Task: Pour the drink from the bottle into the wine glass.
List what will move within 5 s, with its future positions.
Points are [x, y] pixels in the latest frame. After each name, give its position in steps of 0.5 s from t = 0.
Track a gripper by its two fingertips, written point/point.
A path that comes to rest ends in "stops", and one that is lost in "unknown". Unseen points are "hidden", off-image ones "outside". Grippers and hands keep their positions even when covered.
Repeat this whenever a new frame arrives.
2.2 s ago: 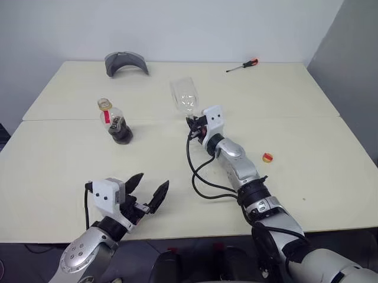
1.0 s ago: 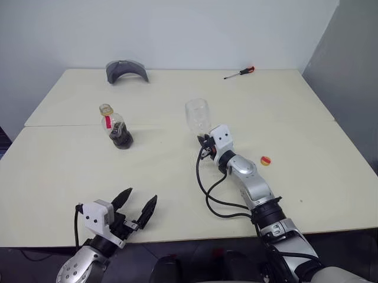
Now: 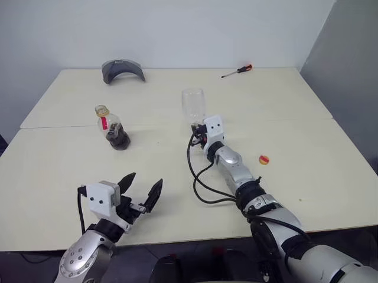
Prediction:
clear wine glass: [195, 117] [196, 121] [198, 122] [198, 122] [200, 122] stops
plastic drink bottle with red label: [113, 128] [113, 128] [113, 128] [114, 127] [115, 126] [118, 125] [118, 125] [118, 125] [118, 125] [118, 125] [125, 121]
left gripper: [136, 172]/[162, 179] [138, 167]/[165, 173] [140, 163]/[167, 169] [121, 168]/[150, 170] [98, 150]/[131, 147] [98, 141]/[129, 139] [99, 134]/[131, 132] [102, 129]/[131, 127] [103, 124]/[133, 122] [105, 121]/[133, 119] [113, 117]/[131, 116]
right gripper: [192, 126]/[197, 125] [193, 130]/[198, 129] [188, 144]/[203, 137] [203, 161]/[219, 148] [213, 172]/[226, 149] [206, 170]/[218, 144] [201, 163]/[216, 140] [200, 166]/[213, 142] [198, 166]/[212, 142] [190, 166]/[206, 140] [196, 159]/[211, 136]

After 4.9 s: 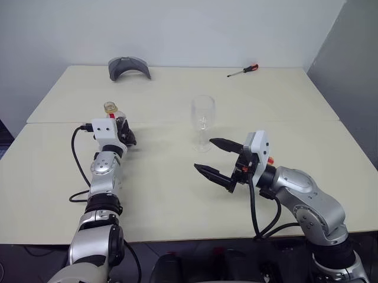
plastic drink bottle with red label: [120, 125] [141, 103] [162, 83] [175, 86] [174, 87] [173, 82] [172, 81] [171, 80] [169, 77] [169, 75] [169, 73]
left gripper: [109, 121]/[126, 120] [132, 100]/[149, 101] [155, 80]/[171, 85] [170, 78]/[182, 92] [171, 78]/[181, 93] [173, 73]/[180, 89] [176, 72]/[179, 88] [178, 71]/[177, 87] [177, 69]/[175, 85] [177, 67]/[174, 83] [179, 65]/[175, 81]
right gripper: [194, 164]/[209, 140] [203, 141]/[220, 120] [214, 122]/[232, 104] [211, 119]/[230, 100] stops

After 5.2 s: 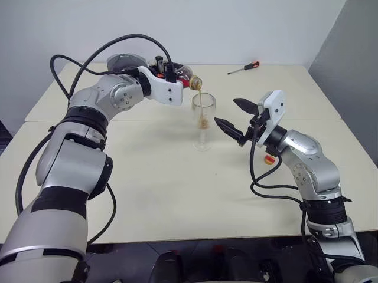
plastic drink bottle with red label: [169, 72] [168, 71] [169, 70] [169, 68] [169, 68] [169, 67] [169, 66] [169, 67] [169, 69] [171, 78] [170, 81]
left gripper: [180, 64]/[175, 80] [179, 63]/[174, 79] [180, 63]/[174, 78] [181, 61]/[175, 76] [181, 61]/[175, 76] [181, 60]/[175, 75] [181, 59]/[175, 74] [181, 60]/[175, 75] [181, 62]/[175, 77] [176, 68]/[177, 85] [168, 73]/[178, 87]

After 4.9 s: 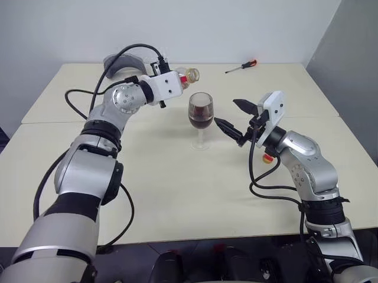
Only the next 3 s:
plastic drink bottle with red label: [172, 82] [158, 76] [138, 98] [118, 119] [121, 126] stops
left gripper: [172, 73]/[180, 88] [151, 75]/[167, 80] [129, 97]/[146, 98] [108, 116]/[126, 115] [103, 120]/[131, 119] [103, 128]/[134, 127] [105, 146]/[136, 146]
right gripper: [214, 118]/[233, 100] [211, 122]/[229, 102] [208, 135]/[225, 113] [208, 149]/[224, 125] [210, 145]/[227, 124] [211, 144]/[227, 123] [219, 154]/[236, 135]

